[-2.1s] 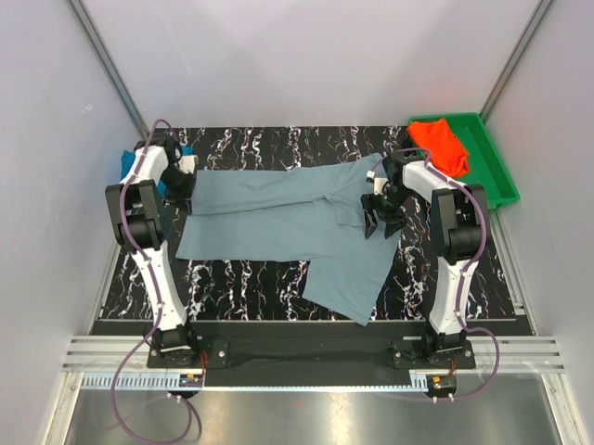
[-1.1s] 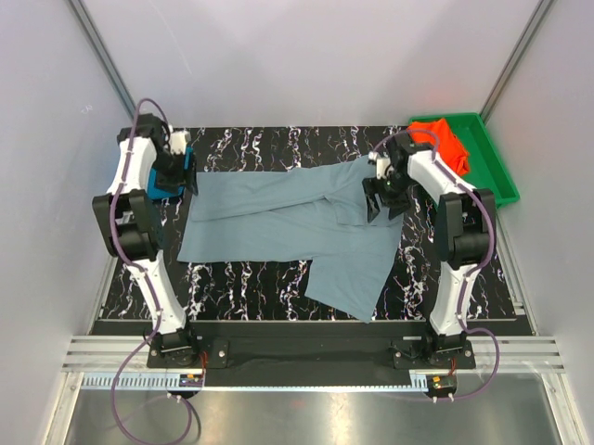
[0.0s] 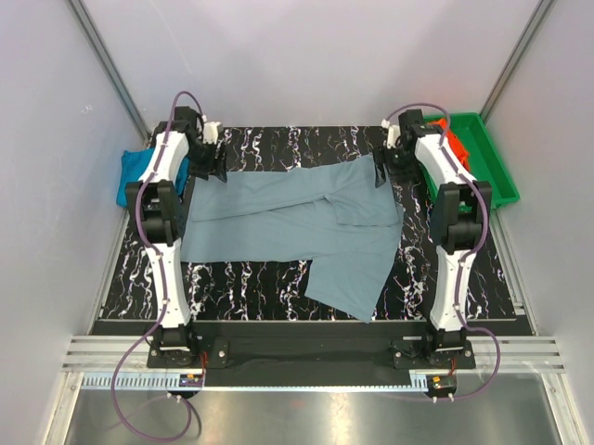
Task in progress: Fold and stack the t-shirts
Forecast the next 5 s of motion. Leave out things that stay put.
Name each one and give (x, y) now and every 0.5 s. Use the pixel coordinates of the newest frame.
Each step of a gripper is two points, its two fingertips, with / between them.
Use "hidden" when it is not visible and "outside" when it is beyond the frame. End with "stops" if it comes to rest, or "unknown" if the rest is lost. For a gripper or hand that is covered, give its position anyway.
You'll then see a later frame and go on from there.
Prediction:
robot's left gripper: (210, 179)/(227, 180) (229, 181)/(245, 183) (236, 182)/(252, 185) (237, 187)/(251, 189) (237, 193)/(249, 194) (236, 194)/(248, 196) (236, 194)/(248, 196) (238, 194)/(249, 196) (241, 193)/(252, 194) (292, 201)/(304, 203) (323, 227)/(333, 225)
robot's right gripper: (377, 186)/(397, 183) (385, 214)/(404, 212) (386, 224)/(401, 222) (390, 221)/(397, 220) (394, 219)/(394, 219) (396, 208)/(396, 208) (395, 215)/(395, 215) (387, 227)/(399, 227) (383, 174)/(398, 173) (371, 184)/(384, 183) (370, 185)/(382, 184)

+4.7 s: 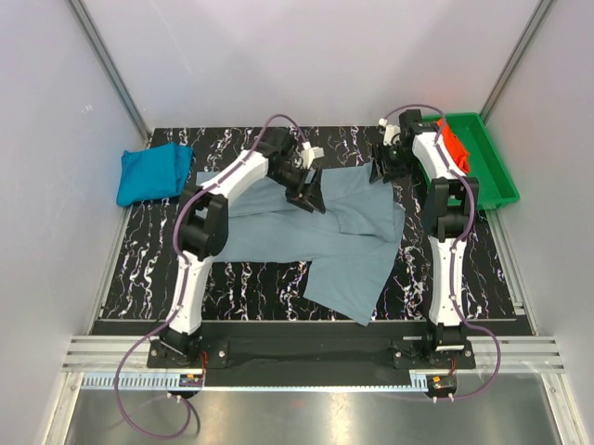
robot's left gripper: (313, 211)/(325, 211) (335, 233)/(343, 230) (342, 235)/(349, 233) (336, 230)/(344, 229) (336, 233)/(343, 232) (344, 232)/(351, 232) (338, 225)/(345, 227) (337, 226)/(343, 228) (339, 229)/(340, 229) (338, 232)/(338, 232) (331, 226)/(340, 229)

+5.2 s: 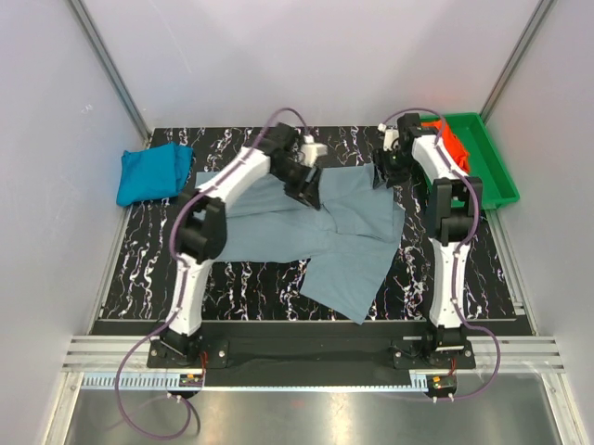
grey-blue t-shirt: (302, 230) (302, 230) (302, 230) (302, 230) (303, 226) (305, 217) (307, 210) stops
robot's left gripper: (310, 205)/(320, 209) (260, 228)/(271, 230) (251, 227)/(261, 228) (234, 202)/(245, 203) (231, 196)/(243, 197) (234, 184)/(249, 186) (238, 181)/(253, 183) (220, 167)/(244, 172) (196, 214)/(216, 225) (195, 206)/(216, 216) (194, 205)/(215, 214)
robot's right gripper: (374, 187)/(386, 186) (384, 206)/(397, 205) (382, 222)/(395, 221) (376, 194)/(388, 193) (374, 191)/(386, 190) (380, 183)/(393, 182) (382, 179)/(394, 178) (395, 166)/(411, 161) (363, 259)/(367, 243) (368, 294)/(366, 279) (365, 298)/(363, 282)

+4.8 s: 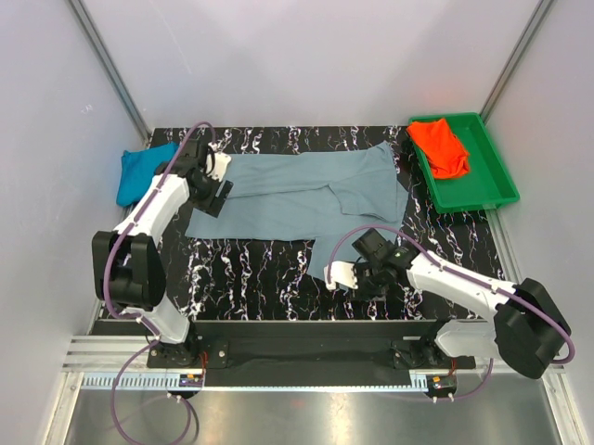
grey-blue t-shirt: (307, 210) (307, 210) (307, 209) (306, 206) (304, 204) (304, 204) (303, 202) (302, 200) (303, 194) (303, 188) (303, 185)
robot's left gripper: (195, 204)/(216, 214) (192, 208)/(214, 216) (187, 206)/(210, 214) (183, 215)/(203, 218) (189, 234)/(201, 232) (184, 232)/(195, 229) (192, 233)/(192, 233) (191, 225)/(191, 225) (192, 222)/(192, 222) (191, 200)/(191, 200) (197, 184)/(197, 184)
robot's right gripper: (366, 297)/(364, 281) (364, 302)/(361, 287) (362, 297)/(362, 294) (361, 278)/(361, 278) (360, 265)/(360, 265) (361, 264)/(361, 264) (362, 262)/(362, 262) (383, 227)/(383, 227) (393, 197)/(393, 197) (385, 169)/(385, 169) (381, 138)/(381, 138)

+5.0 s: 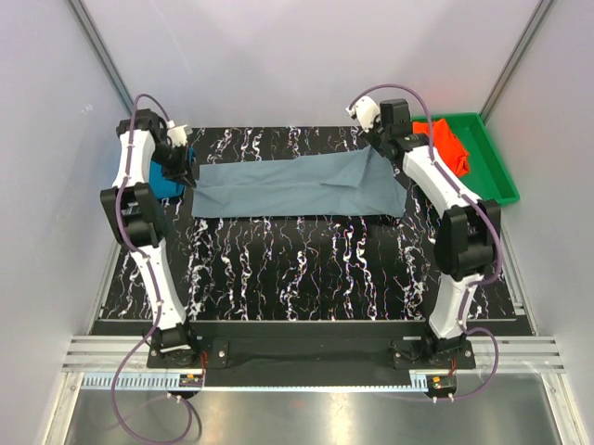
robot's left gripper: (196, 186)/(196, 186) (205, 192)/(205, 192) (183, 174)/(208, 172) (203, 191)/(223, 187) (208, 184)/(228, 180) (204, 181)/(225, 177) (216, 199)/(235, 195) (218, 207)/(236, 202) (219, 209)/(237, 205) (212, 192)/(232, 189) (221, 176)/(241, 177)
robot's right gripper: (381, 140)/(381, 140) (374, 145)/(374, 145) (371, 142)/(387, 130) (352, 163)/(367, 152) (346, 174)/(360, 162) (343, 183)/(356, 172) (351, 182)/(357, 177) (353, 162)/(354, 162) (328, 157)/(342, 142) (349, 164)/(368, 155) (343, 175)/(361, 173)

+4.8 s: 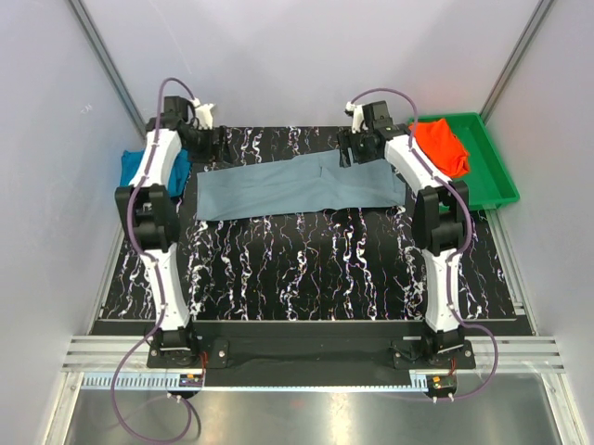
robot's left gripper: (213, 163)/(234, 163) (222, 182)/(242, 183) (219, 199)/(240, 199) (230, 231)/(253, 234) (206, 189)/(232, 191) (235, 229)/(255, 232) (237, 251)/(257, 251) (231, 251)/(253, 252) (226, 224)/(248, 226) (212, 209)/(238, 225) (208, 238)/(220, 249)
robot's right gripper: (342, 165)/(361, 160) (357, 174)/(375, 178) (354, 166)/(370, 170) (359, 146)/(375, 151) (362, 143)/(378, 151) (360, 155)/(375, 165) (359, 157)/(375, 166) (356, 165)/(371, 173) (352, 168)/(368, 175) stops

